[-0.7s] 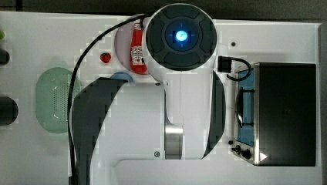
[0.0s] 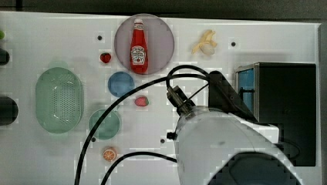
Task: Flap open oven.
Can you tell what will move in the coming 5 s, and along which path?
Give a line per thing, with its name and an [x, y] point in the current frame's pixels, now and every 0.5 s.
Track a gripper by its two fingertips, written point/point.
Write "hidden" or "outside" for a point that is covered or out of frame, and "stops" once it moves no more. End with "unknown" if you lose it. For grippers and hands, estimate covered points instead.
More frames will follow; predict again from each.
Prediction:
blue oven door with black handle: [246, 107] [246, 107] [246, 107] [246, 107] [246, 107] [246, 107] [246, 107] [244, 107] [238, 107] [226, 106] [217, 105]
robot gripper: [220, 123]/[207, 141] [221, 118]/[209, 136] [230, 113]/[221, 133] [251, 110]/[248, 131] [255, 104]/[255, 125] [248, 99]/[248, 116] [241, 104]/[241, 111] [236, 105]/[236, 110] [227, 104]/[227, 109] [214, 103]/[214, 108] [202, 104]/[202, 109]

